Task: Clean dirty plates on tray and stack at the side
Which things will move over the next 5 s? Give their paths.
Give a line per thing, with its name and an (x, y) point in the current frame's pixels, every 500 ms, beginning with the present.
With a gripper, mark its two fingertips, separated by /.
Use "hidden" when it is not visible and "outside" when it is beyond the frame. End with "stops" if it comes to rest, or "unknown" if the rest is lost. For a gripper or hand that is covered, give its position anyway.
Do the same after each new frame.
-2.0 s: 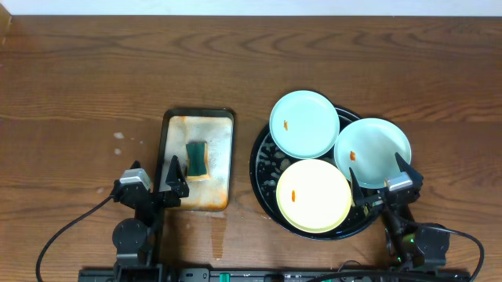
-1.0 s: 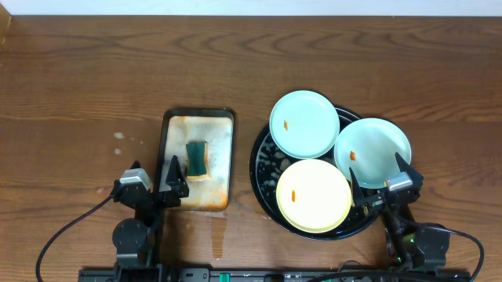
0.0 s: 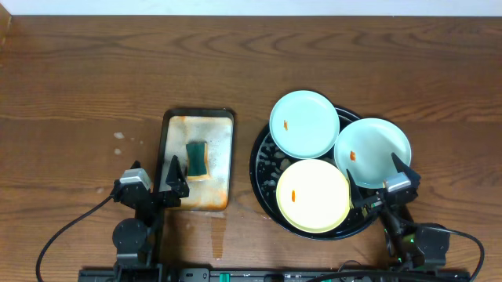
green and yellow sponge: (197, 161) (197, 161) (197, 161) (197, 161) (197, 161) (197, 162) (197, 164) (197, 165) (196, 171) stops
robot's left gripper: (140, 162)/(175, 158) (162, 160)/(194, 163) (152, 143)/(187, 137) (164, 156)/(194, 148) (188, 161)/(201, 159) (198, 166)/(202, 166) (189, 161)/(203, 159) (198, 166)/(201, 166) (192, 169)/(202, 167) (188, 168)/(206, 165) (198, 177)/(200, 177)
robot's right gripper: (348, 169)/(390, 155) (341, 173)/(378, 160) (353, 146)/(393, 140) (340, 129)/(375, 131) (342, 135)/(369, 137) stops

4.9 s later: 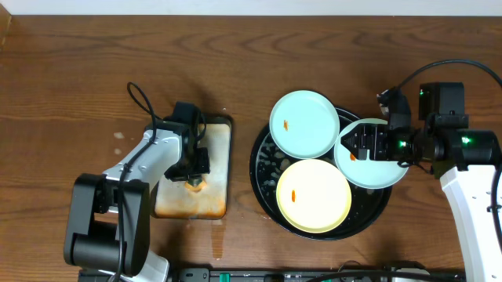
green and yellow sponge: (195, 174) (195, 171) (195, 172) (195, 165) (197, 167) (198, 169) (218, 172) (253, 178) (288, 183) (296, 186) (296, 186)
robot's left gripper: (198, 177)/(200, 177) (188, 165)/(207, 162) (197, 173)/(202, 172) (197, 168)/(199, 167) (199, 163)/(201, 163) (200, 166)/(202, 166) (196, 150)/(198, 149) (254, 158)/(256, 158) (294, 173)/(296, 173) (302, 179)/(305, 180) (304, 179)/(306, 180)
robot's right gripper: (343, 138)/(369, 140) (344, 138)/(371, 140) (344, 138)/(371, 140) (344, 137)/(371, 139) (345, 137)/(373, 139) (346, 137)/(373, 139) (355, 143)/(381, 148) (349, 180)/(370, 186) (340, 190)/(350, 192) (345, 193)/(351, 195) (346, 193)/(349, 194)

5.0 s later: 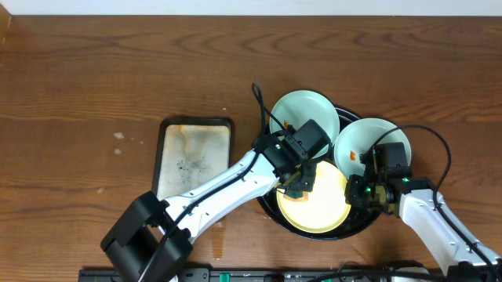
green and yellow sponge: (296, 186) (304, 193) (304, 198) (288, 191) (270, 180) (226, 175) (186, 172) (189, 177) stops
yellow plate: (314, 196) (315, 196) (315, 197) (314, 194) (313, 190) (315, 186) (315, 181) (333, 178) (325, 164) (317, 160) (318, 159)
robot's left gripper: (304, 179)/(306, 180) (312, 186)/(314, 187) (314, 196)/(316, 196) (291, 194)/(293, 193) (271, 178)/(273, 178) (212, 154)/(214, 153) (184, 164)/(186, 163) (188, 172)/(190, 171) stops
robot's right gripper: (346, 193)/(349, 194) (346, 193)/(350, 195) (347, 192)/(350, 194) (347, 193)/(349, 194) (346, 194)/(346, 194) (352, 195)/(352, 195) (351, 174)/(351, 174) (367, 164)/(367, 164) (355, 157)/(355, 157) (339, 153)/(339, 153) (341, 151)/(341, 151)

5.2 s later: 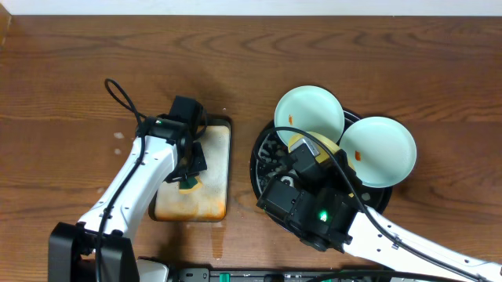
green and yellow sponge: (189, 179) (189, 179) (189, 179) (189, 179) (189, 179) (191, 179) (196, 176) stops
yellow plate: (319, 158) (328, 154) (345, 146) (422, 135) (458, 143) stops
mint green plate: (309, 120) (309, 120) (309, 120) (309, 120) (309, 120) (309, 120) (309, 120) (309, 120) (300, 132) (283, 154) (282, 156)
robot's left gripper: (187, 173)/(192, 171) (187, 173)/(192, 171) (187, 173)/(191, 171) (187, 173)/(191, 171) (186, 173)/(191, 172) (188, 173)/(191, 173) (198, 167)/(201, 167) stops
robot's right gripper: (341, 151)/(341, 151) (338, 154)/(338, 154) (371, 143)/(371, 143) (473, 145)/(473, 145) (499, 170)/(499, 170) (484, 148)/(491, 166) (386, 121)/(405, 126) (316, 127)/(316, 127) (287, 151)/(287, 151) (271, 168)/(272, 168) (296, 134)/(308, 130)

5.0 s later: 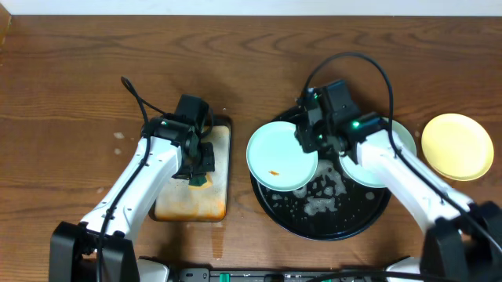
mint green plate: (282, 156) (282, 156) (283, 158) (284, 160) (286, 163) (288, 166) (285, 163) (286, 161) (291, 162) (294, 162) (296, 162)
robot's right gripper: (295, 133)/(307, 129) (294, 126)/(303, 117) (298, 131)/(302, 127) (308, 134)/(308, 134) (311, 161)/(322, 159) (314, 157)/(318, 157) (318, 159)/(318, 159) (321, 160)/(321, 160) (328, 162)/(328, 162) stops

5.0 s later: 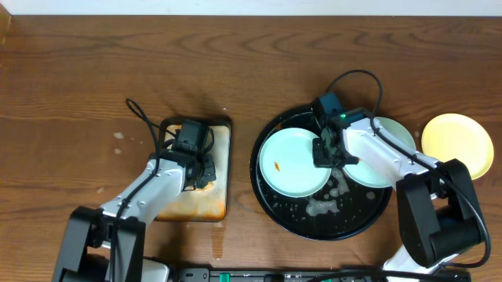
green and yellow sponge: (202, 177) (202, 175) (202, 172) (202, 186) (202, 174) (257, 161) (290, 167) (287, 169) (269, 166) (247, 167) (219, 175)
rectangular tray of soapy water: (192, 169) (192, 173) (191, 184) stops
robot's left gripper: (204, 176)/(205, 176) (202, 185)/(204, 185) (204, 166)/(205, 166) (204, 184)/(206, 184) (204, 167)/(206, 167) (264, 146)/(266, 146) (299, 161)/(301, 161) (296, 166)/(298, 166) (271, 164)/(273, 164) (237, 147)/(239, 147) (188, 162)/(190, 161)
robot's right gripper: (330, 161)/(330, 161) (330, 162)/(330, 162) (331, 162)/(331, 162) (331, 162)/(331, 162) (331, 162)/(331, 162) (331, 162)/(331, 162) (332, 162)/(332, 162) (332, 162)/(332, 162) (332, 162)/(332, 162) (337, 161)/(337, 161) (335, 153)/(339, 152)

